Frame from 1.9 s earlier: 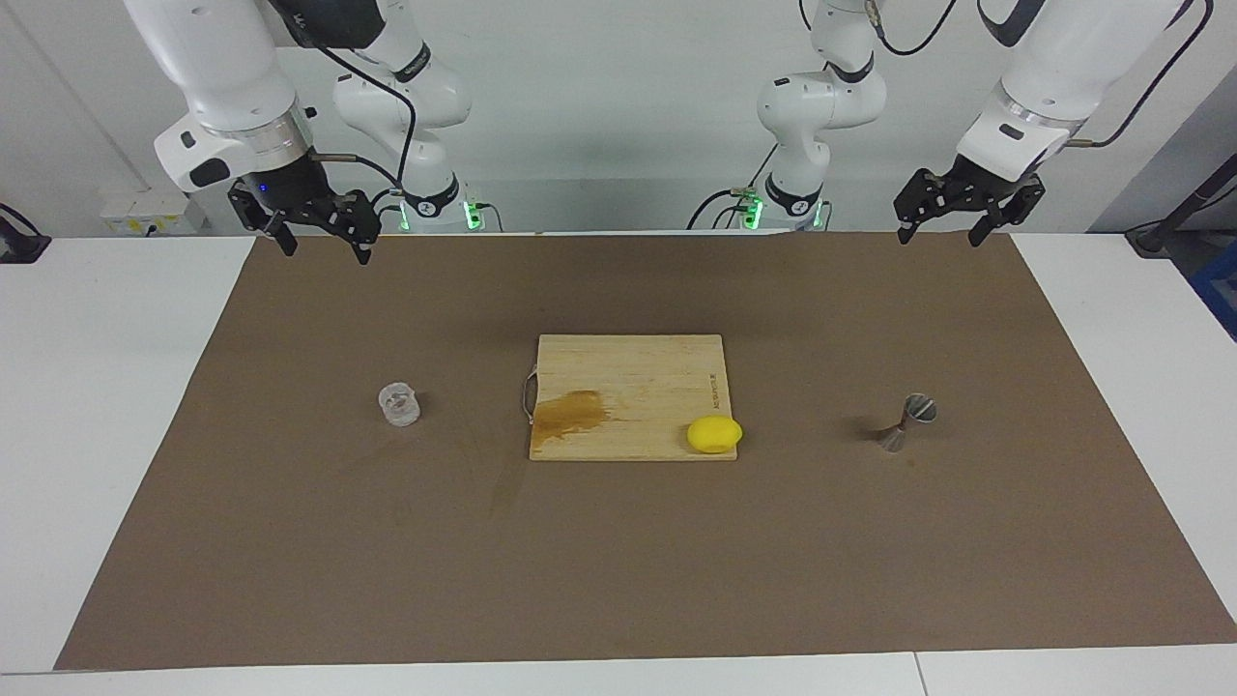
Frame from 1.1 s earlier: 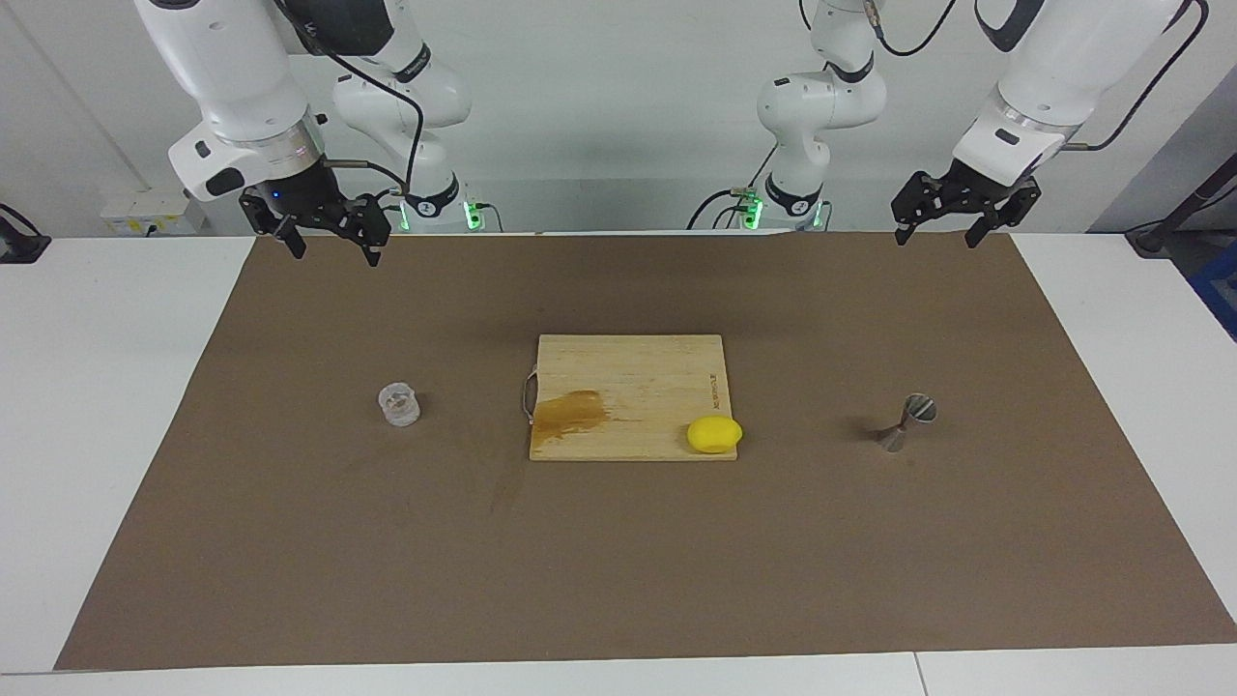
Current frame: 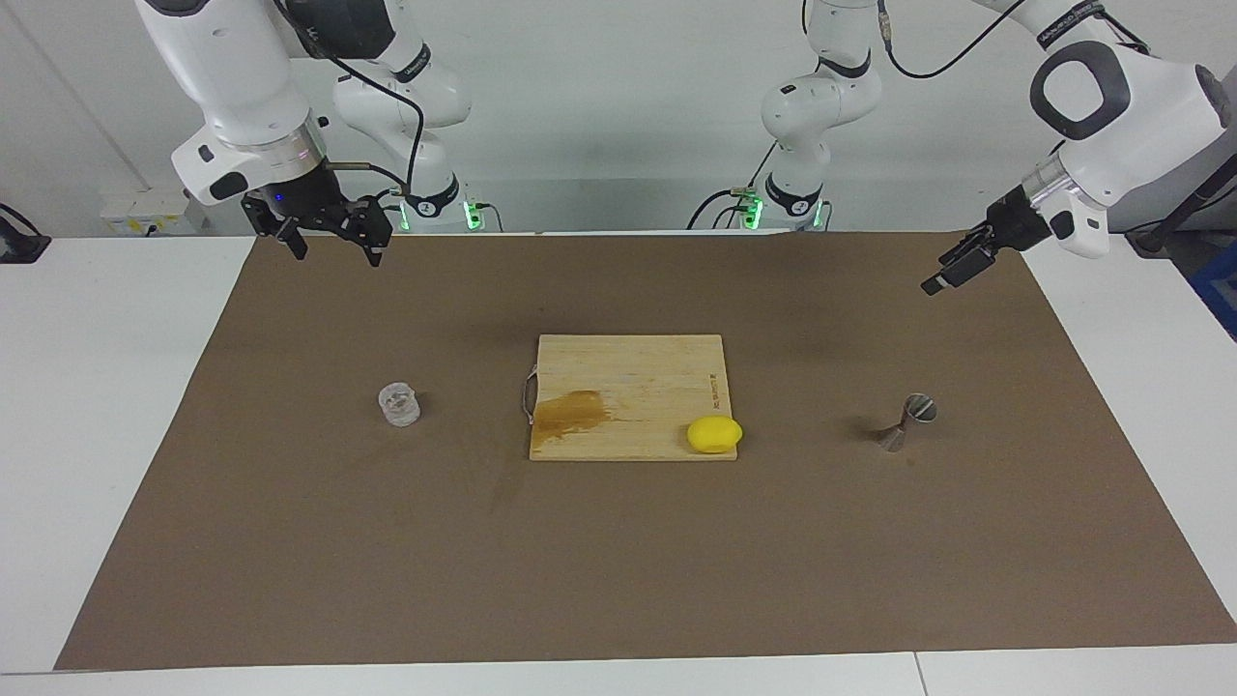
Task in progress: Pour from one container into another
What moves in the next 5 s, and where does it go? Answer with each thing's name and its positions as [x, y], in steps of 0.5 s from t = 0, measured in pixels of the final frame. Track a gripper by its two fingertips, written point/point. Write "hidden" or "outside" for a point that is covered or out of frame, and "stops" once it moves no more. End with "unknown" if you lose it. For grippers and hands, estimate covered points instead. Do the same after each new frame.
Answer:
metal jigger: [908, 421] [908, 421] [908, 421] [908, 421] [908, 421] [908, 421] [908, 421] [908, 421] [908, 421] [908, 421] [883, 416]
robot's left gripper: [929, 290]/[943, 264] [952, 334]/[918, 296] [974, 368]/[922, 330] [972, 398]/[924, 361] [955, 418]/[906, 381] [960, 421]/[909, 386] [954, 426]/[903, 392] [951, 427]/[903, 396] [945, 428]/[904, 400] [937, 426]/[909, 408] [917, 418]/[889, 394]

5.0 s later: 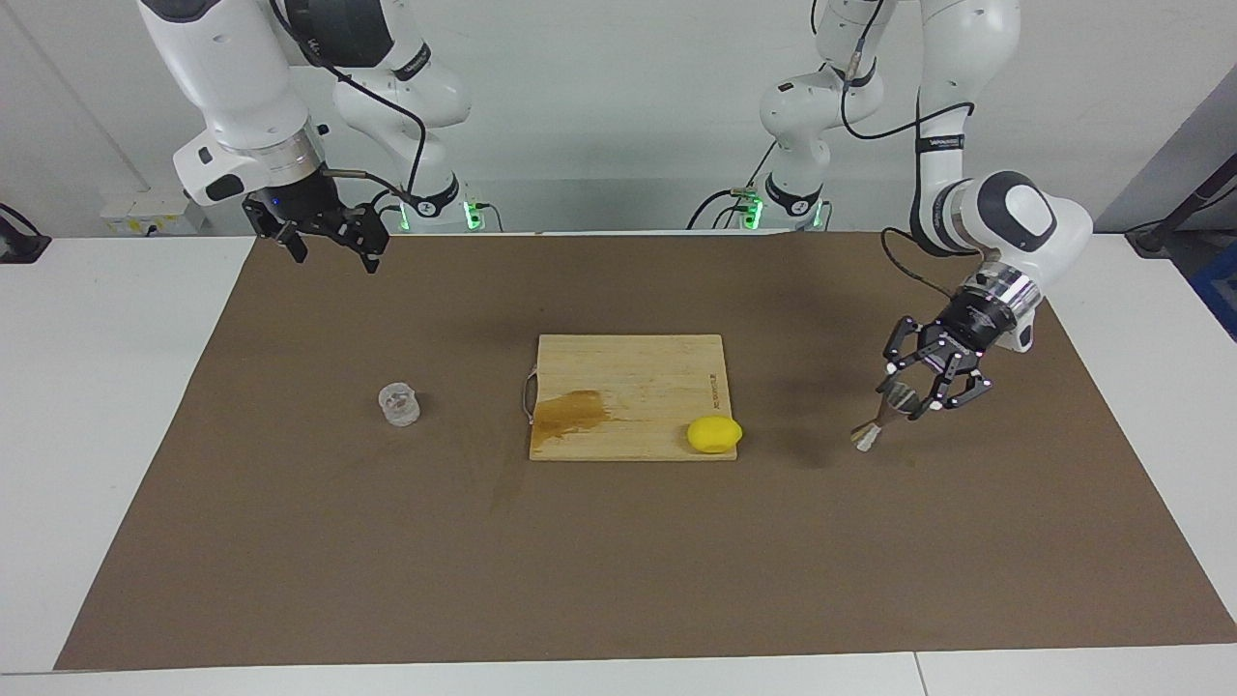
metal jigger: [883, 416] [725, 381] [628, 362] [597, 370] [577, 376] stops
robot's left gripper: [917, 418]/[889, 394] [741, 379]/[721, 351] [637, 361]/[621, 335] [590, 373]/[579, 347] [574, 373]/[565, 348] [571, 373]/[562, 348] [573, 375]/[563, 350] [575, 376]/[558, 332] [572, 374]/[556, 330] [562, 364]/[548, 320] [559, 339]/[544, 297]
robot's right gripper: [305, 257]/[371, 267] [304, 259]/[370, 271] [328, 259]/[374, 290] [358, 290]/[371, 334] [354, 342]/[357, 388] [365, 381]/[368, 425] [382, 391]/[384, 435] [393, 391]/[396, 435] [403, 388]/[408, 432] [411, 395]/[413, 428] [414, 400]/[415, 424]

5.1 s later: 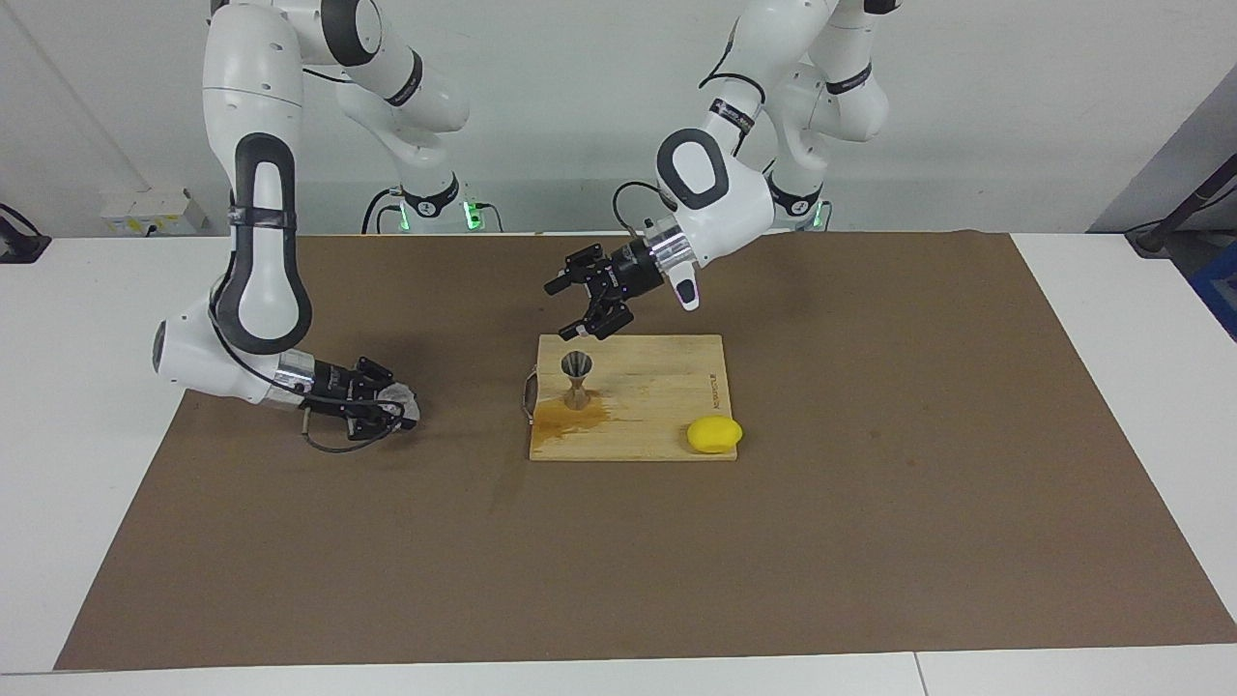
small clear glass: [398, 404] [425, 397] [488, 385] [520, 373] [532, 369] [544, 365] [546, 365] [545, 365] [540, 369] stops
robot's left gripper: [562, 336]/[546, 294] [665, 366]/[655, 332] [808, 402]/[801, 373] [897, 398]/[908, 370] [901, 353]/[952, 341] [904, 298]/[968, 299] [928, 253]/[994, 256] stops
robot's right gripper: [413, 400]/[414, 424] [444, 390]/[443, 416] [503, 384]/[502, 410] [528, 373]/[528, 399] [538, 371]/[539, 397] [544, 369]/[546, 394] [543, 370]/[547, 394] [540, 367]/[547, 390] stops

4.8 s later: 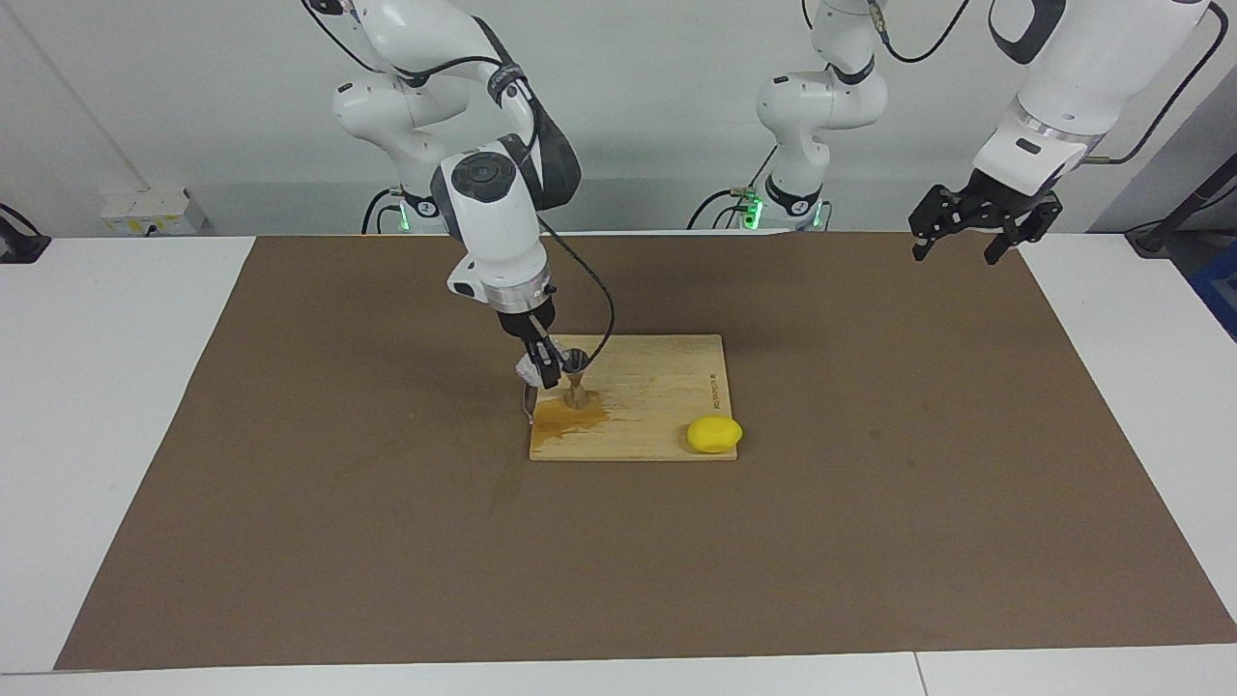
small clear glass: [537, 367] [530, 369] [539, 363] [535, 365] [551, 356] [522, 365] [456, 385] [400, 403] stops
robot's right gripper: [540, 363]/[550, 385] [532, 366]/[544, 387] [539, 363]/[553, 383] [538, 363]/[550, 384] [554, 357]/[561, 379] [526, 370]/[526, 395] [455, 391]/[450, 416] [419, 400]/[415, 424] [413, 391]/[404, 435] [388, 364]/[392, 402] [370, 355]/[415, 373]

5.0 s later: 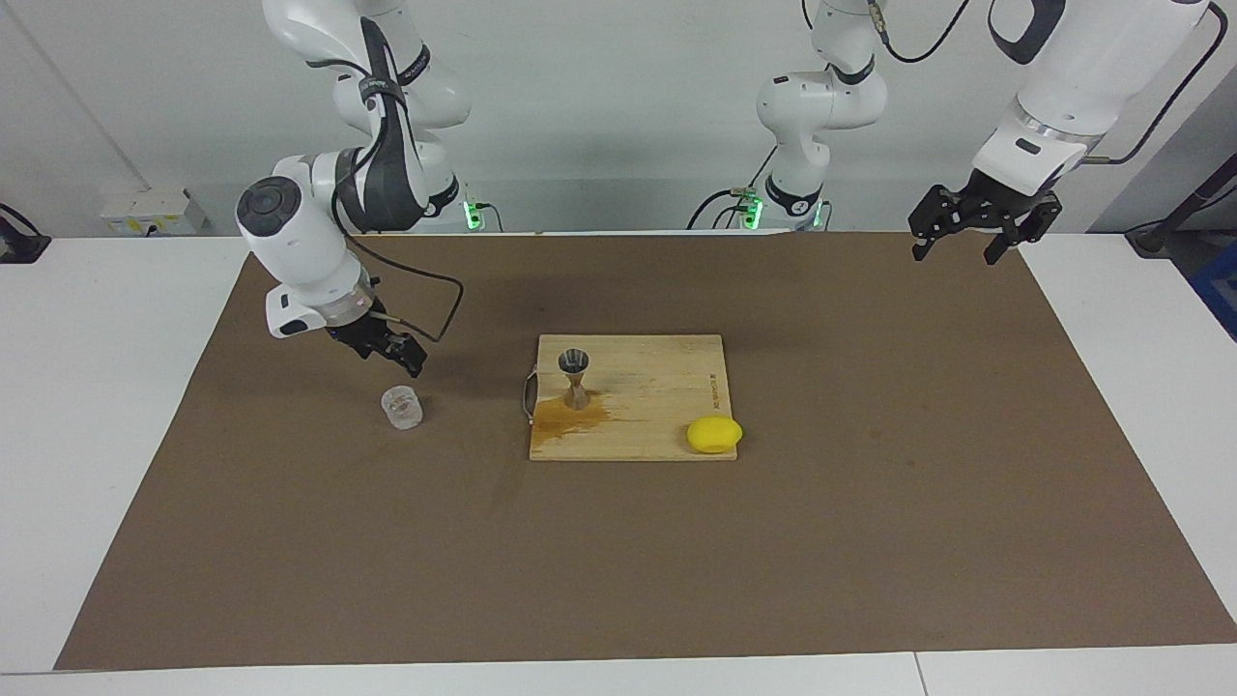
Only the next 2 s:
robot's right gripper: [370, 355]/[415, 373] [272, 299]/[336, 307] [253, 265]/[321, 273] [264, 263]/[331, 271] [267, 263]/[334, 271]

